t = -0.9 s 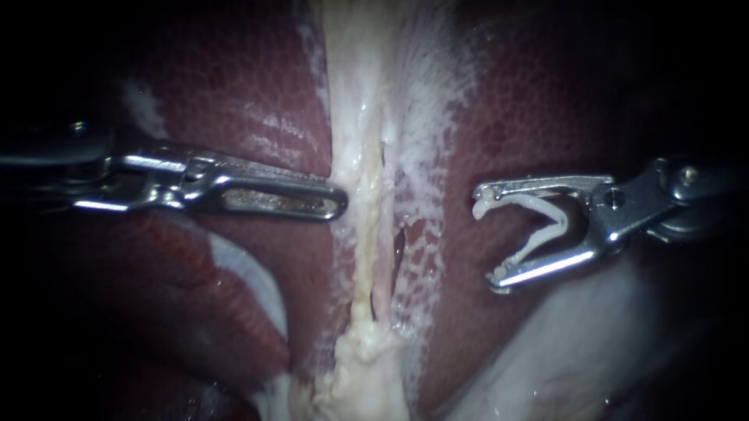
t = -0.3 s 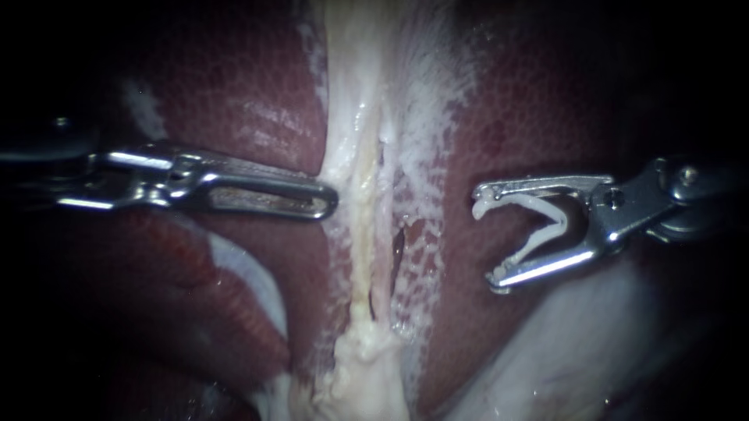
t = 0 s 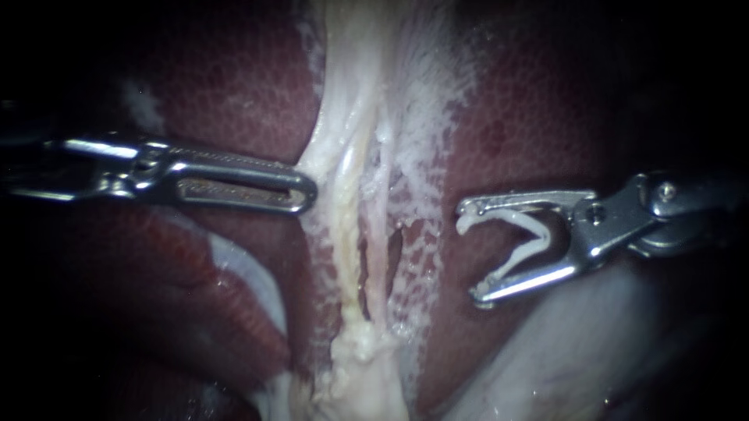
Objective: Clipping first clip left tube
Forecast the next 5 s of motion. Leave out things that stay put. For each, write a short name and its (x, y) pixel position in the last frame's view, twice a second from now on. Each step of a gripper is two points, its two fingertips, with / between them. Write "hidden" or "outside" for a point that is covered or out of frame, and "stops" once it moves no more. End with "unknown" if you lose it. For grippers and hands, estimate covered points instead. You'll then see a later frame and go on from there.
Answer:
white surgical clip: (508, 248) (442, 281) (397, 302) (381, 297) (366, 317) (349, 329) (342, 327) (336, 325) (333, 325) stops
yellowish duct with white tissue: (343, 222) (334, 222) stops
left gripper: (316, 196)/(310, 188) (303, 197)/(297, 189) (301, 201)/(295, 193) (301, 204)/(295, 196) (300, 202)/(294, 194) (300, 200)/(294, 192) (301, 201)/(295, 193) (303, 203)/(297, 195) stops
right gripper: (460, 207)/(475, 302) (398, 245)/(409, 333) (356, 270)/(367, 353) (348, 265)/(349, 346) (341, 281)/(330, 365) (307, 296)/(321, 382) (300, 296)/(314, 379) (294, 297)/(308, 376) (292, 305)/(304, 370) (292, 318)/(302, 363) (292, 331)/(300, 356)

